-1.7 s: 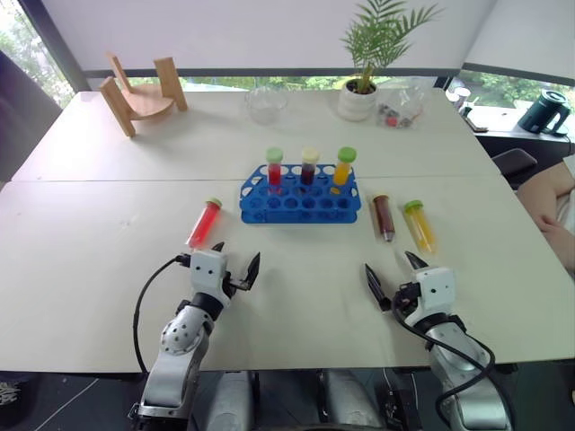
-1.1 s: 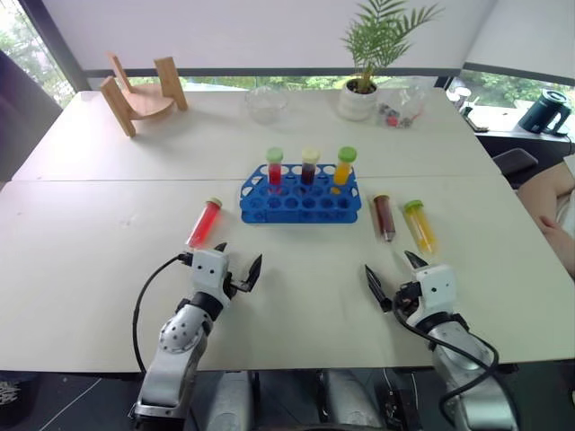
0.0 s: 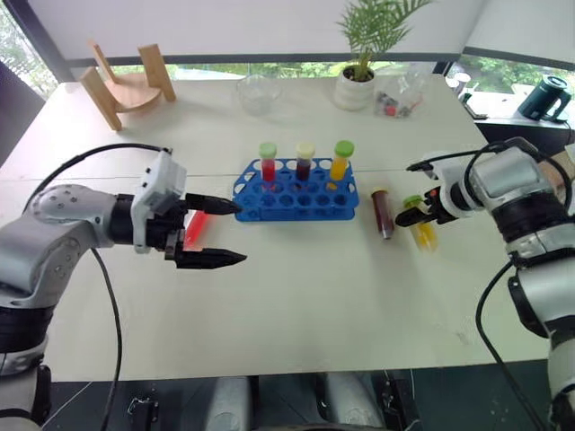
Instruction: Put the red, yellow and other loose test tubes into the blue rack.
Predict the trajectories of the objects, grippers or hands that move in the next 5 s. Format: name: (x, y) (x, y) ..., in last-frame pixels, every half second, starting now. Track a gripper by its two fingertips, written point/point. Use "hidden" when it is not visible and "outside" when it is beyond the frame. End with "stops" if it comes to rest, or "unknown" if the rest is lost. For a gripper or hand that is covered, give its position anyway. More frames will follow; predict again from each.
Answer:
yellow test tube with green cap: (421, 223) (396, 204) (367, 182) (345, 169) (337, 170) (332, 177) (334, 185) stops
brown test tube with cream cap: (383, 213) (380, 212) (378, 211) (375, 210) (373, 209) (371, 210) (370, 210) (371, 211) (358, 206) (332, 195) (306, 184)
left gripper: (243, 208)/(247, 257) (239, 198)/(247, 245) (234, 186)/(246, 231) (232, 178)/(246, 222) (233, 179)/(248, 224) (233, 180)/(249, 224) (240, 192)/(253, 237) (248, 198)/(261, 243) (248, 195)/(264, 240) (241, 190)/(257, 233) (233, 184)/(250, 226)
right gripper: (395, 222)/(406, 169) (376, 198)/(389, 162) (352, 172)/(371, 155) (333, 156)/(355, 152) (324, 160)/(346, 156) (320, 167)/(341, 163) (352, 178)/(380, 163) (356, 200)/(377, 161) (338, 206)/(352, 163) (313, 191)/(331, 163) (287, 177)/(310, 163)

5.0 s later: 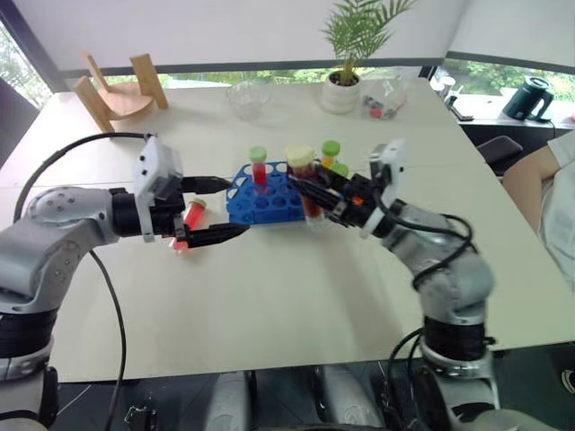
yellow test tube with green cap: (335, 188) (336, 188) (335, 188) (332, 187) (332, 187) (331, 186) (334, 186) (337, 187) (340, 187) (344, 187) (348, 188)
brown test tube with cream cap: (306, 184) (294, 171) (295, 174) (294, 177) (293, 177) (293, 184) (296, 187) (298, 189) (301, 190) (305, 190) (309, 190)
red test tube with green cap: (189, 224) (189, 224) (187, 224) (185, 225) (184, 225) (184, 225) (186, 225) (187, 225) (195, 217) (232, 181) (262, 164)
left gripper: (233, 184)/(250, 226) (224, 184)/(240, 226) (225, 184)/(240, 227) (226, 184)/(242, 227) (226, 184)/(242, 227) (226, 184)/(242, 227) (209, 192)/(232, 225) (192, 200)/(222, 223) (191, 197)/(220, 212) (228, 161)/(250, 172) (257, 146)/(277, 155)
right gripper: (287, 177)/(310, 163) (279, 158)/(301, 153) (281, 161)/(303, 158) (281, 163)/(303, 160) (280, 163)/(302, 160) (277, 171)/(303, 166) (300, 204)/(313, 178) (324, 238)/(323, 190) (338, 255)/(332, 196) (338, 243)/(342, 186) (337, 236)/(348, 181)

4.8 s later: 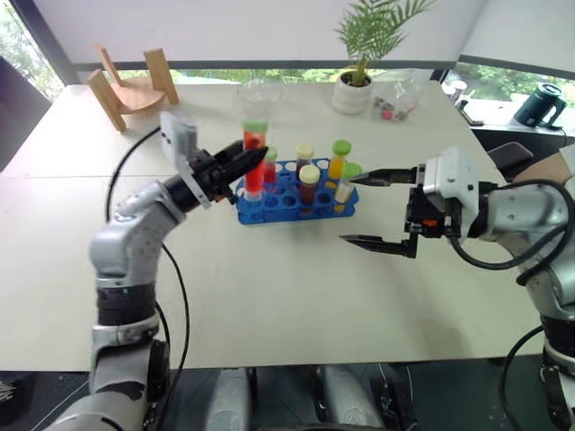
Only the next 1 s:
red test tube with green cap: (254, 160) (266, 169) (273, 176)
left gripper: (251, 139)/(269, 148) (261, 152)/(280, 161) (267, 162)/(286, 170)

